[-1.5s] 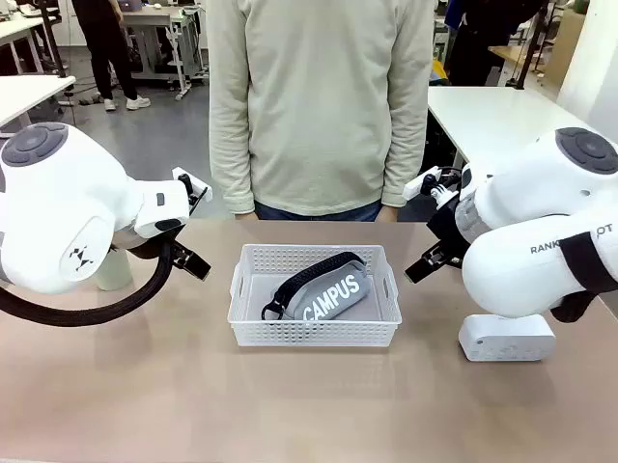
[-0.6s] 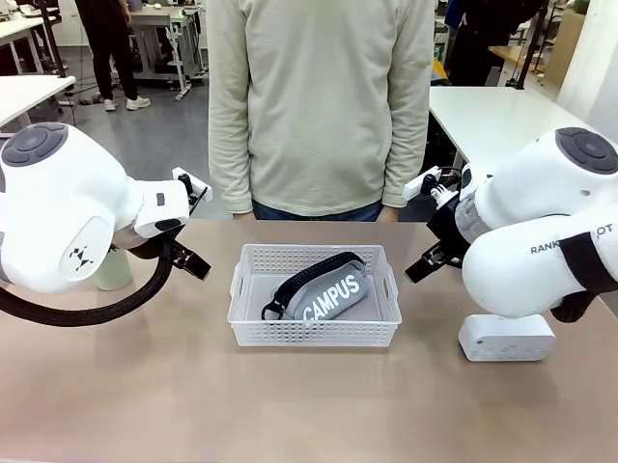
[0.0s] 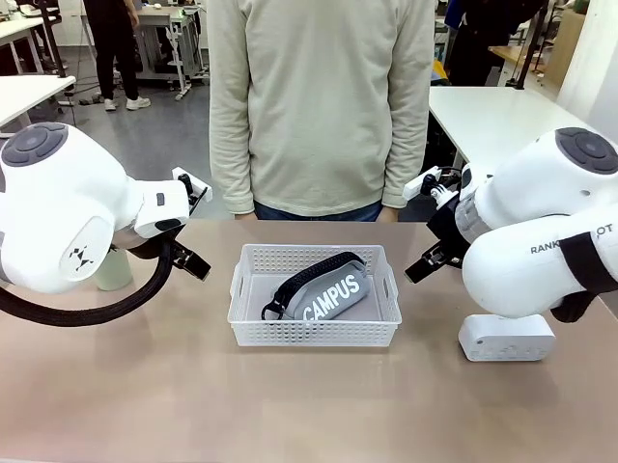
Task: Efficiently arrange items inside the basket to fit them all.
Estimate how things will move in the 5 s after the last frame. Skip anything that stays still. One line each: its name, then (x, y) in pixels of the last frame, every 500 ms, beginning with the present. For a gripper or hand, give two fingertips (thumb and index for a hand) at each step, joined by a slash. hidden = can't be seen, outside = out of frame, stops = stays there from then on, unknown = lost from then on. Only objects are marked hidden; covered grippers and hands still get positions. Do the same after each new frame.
gray CAMPUS zipper pouch: (321, 290) (321, 290) (321, 290) (320, 280) (351, 284) (361, 287) stops
hand on the left: (257, 235)/(248, 253) (270, 232)/(254, 245) (283, 228)/(260, 237) (302, 254)/(263, 266) (360, 269)/(345, 291) (369, 266)/(346, 294) (306, 250)/(288, 273) (242, 236)/(234, 253) (232, 237)/(224, 254) (227, 237)/(219, 255) (242, 238)/(234, 255)
hand on the right: (375, 230)/(380, 247) (363, 225)/(371, 243) (351, 220)/(361, 239) (337, 230)/(346, 247) (345, 229)/(363, 245) (348, 235)/(373, 254) (353, 233)/(368, 252) (358, 230)/(363, 247) (360, 231)/(365, 248) (362, 233)/(367, 250) (373, 233)/(377, 250)
robot's left gripper: (204, 276)/(171, 255) (199, 258)/(165, 241) (12, 145)/outside outside outside outside outside stops
robot's right gripper: (441, 254)/(409, 277) (469, 242)/(437, 257) outside outside outside outside outside (581, 284)/(534, 267) (545, 287)/(491, 281) (552, 293)/(498, 286) (537, 286)/(511, 304)

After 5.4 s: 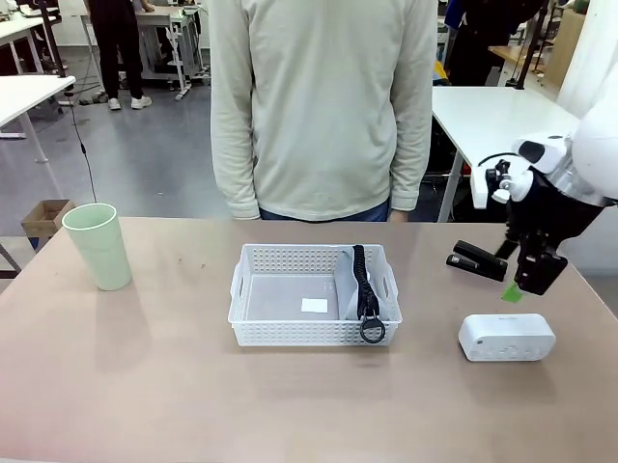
white rectangular speaker: (507, 338) (507, 338) (507, 338) (507, 338) (507, 338) (507, 338) (507, 338) (507, 338) (506, 335) (509, 339) (558, 310)
robot's right gripper: (501, 260)/(507, 298) (511, 293)/(545, 332) (512, 293)/(545, 332) (501, 285)/(530, 324) (494, 308)/(522, 345) (493, 315)/(517, 351) (495, 317)/(517, 353) (499, 328)/(512, 350) (500, 334)/(512, 353) (504, 339)/(516, 357) (554, 314)/(553, 329)

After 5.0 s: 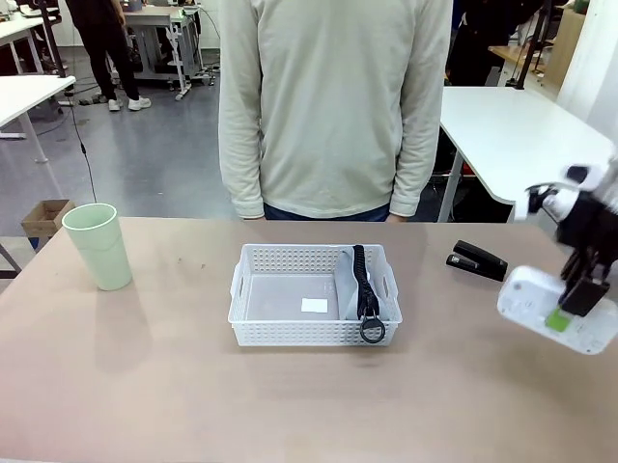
white rectangular speaker: (558, 310) (560, 291) (554, 260) (398, 209) (312, 221) (304, 243) (297, 265) (293, 280) (295, 284) (297, 287) (297, 288)
robot's right gripper: (554, 314)/(553, 329) (569, 293)/(559, 305) (556, 269)/(542, 280) (410, 215)/(390, 229) (322, 221)/(307, 240) (326, 214)/(311, 233) (307, 259)/(295, 278) (300, 282)/(290, 300) (307, 286)/(298, 301) (307, 279)/(292, 302) (307, 278)/(292, 305)

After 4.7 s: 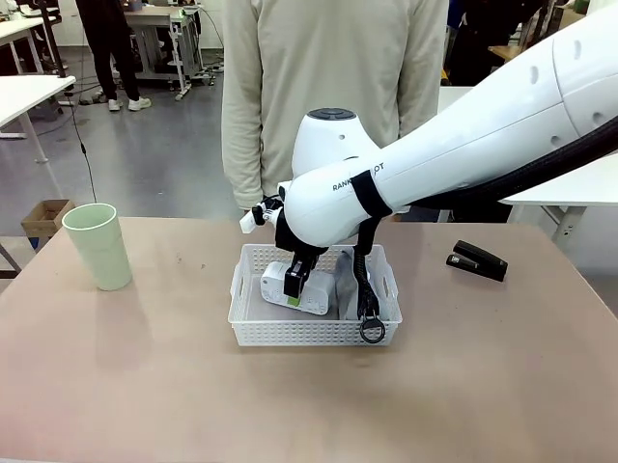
white rectangular speaker: (297, 288) (297, 288) (301, 289) (308, 290) (316, 291) (324, 291) (329, 290) stops
hand on the left: (268, 231)/(261, 248) (265, 231)/(258, 248) (269, 235)/(263, 252) (284, 244)/(281, 261) (298, 253)/(298, 270) (305, 243)/(307, 260) (287, 210)/(287, 224) (242, 215)/(235, 225) (231, 237)/(224, 254) stops
hand on the right: (380, 232)/(386, 250) (379, 232)/(384, 250) (367, 235)/(374, 255) (341, 242)/(350, 267) (315, 249)/(327, 279) (305, 236)/(316, 269) (327, 202)/(334, 229) (358, 208)/(363, 221) (357, 225)/(361, 242) stops
robot's right gripper: (305, 284)/(293, 303) (306, 274)/(290, 302) (330, 248)/(308, 273) (423, 289)/(400, 293) (544, 268)/(564, 233) (558, 283)/(587, 251) (559, 275)/(588, 241) (560, 275)/(588, 241) (560, 275)/(588, 241) (512, 243)/(500, 220) (551, 250)/(509, 248)

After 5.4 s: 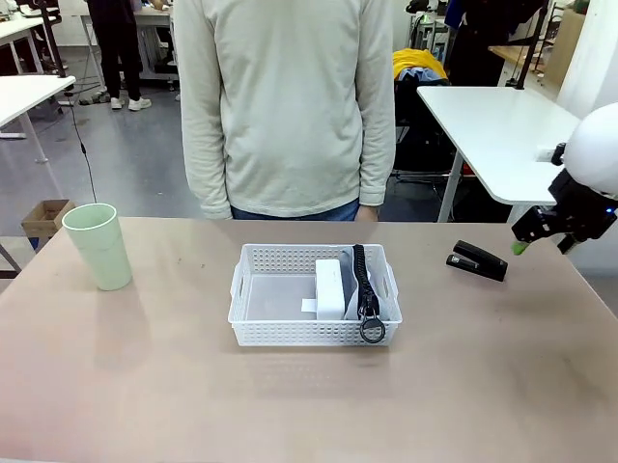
hand on the left: (233, 237)/(225, 255) (244, 236)/(237, 254) (260, 234)/(251, 252) (264, 233)/(256, 251) stops
hand on the right: (354, 229)/(359, 246) (365, 231)/(370, 248) (373, 231)/(379, 248) (376, 230)/(381, 248) (376, 230)/(381, 247) (374, 230)/(380, 247) (373, 230)/(379, 247) (375, 231)/(380, 248) stops
robot's right gripper: (560, 252)/(516, 251) (549, 248)/(507, 248) (524, 246)/(485, 242) (516, 240)/(483, 245) (488, 234)/(483, 257) (485, 239)/(486, 263) (481, 242)/(482, 265) (471, 255)/(472, 275) (468, 257)/(470, 278) (469, 260)/(470, 277) (470, 261)/(470, 272)

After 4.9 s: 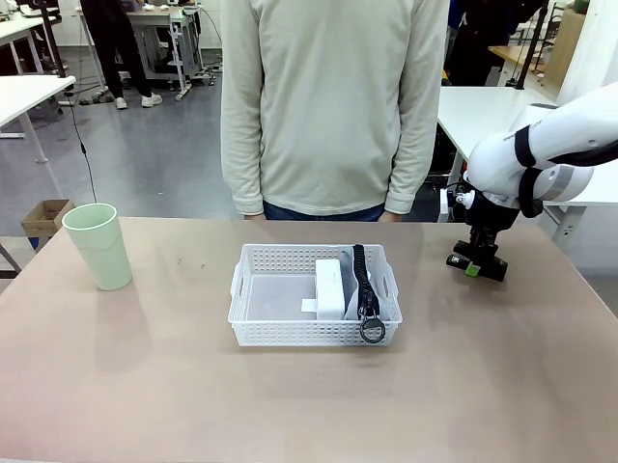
black stapler: (477, 261) (477, 258) (478, 259) (520, 258) (545, 256) (514, 234) (423, 213) (317, 230) (290, 243) (289, 260) (281, 282)
robot's right gripper: (470, 258)/(470, 274) (470, 261)/(470, 270) (471, 262)/(471, 270) (523, 249)/(519, 254) (539, 268)/(530, 271) (529, 254)/(521, 258) (418, 209)/(408, 217) (301, 234)/(289, 242) (290, 242)/(277, 250) (293, 263)/(282, 272) (278, 283)/(266, 291)

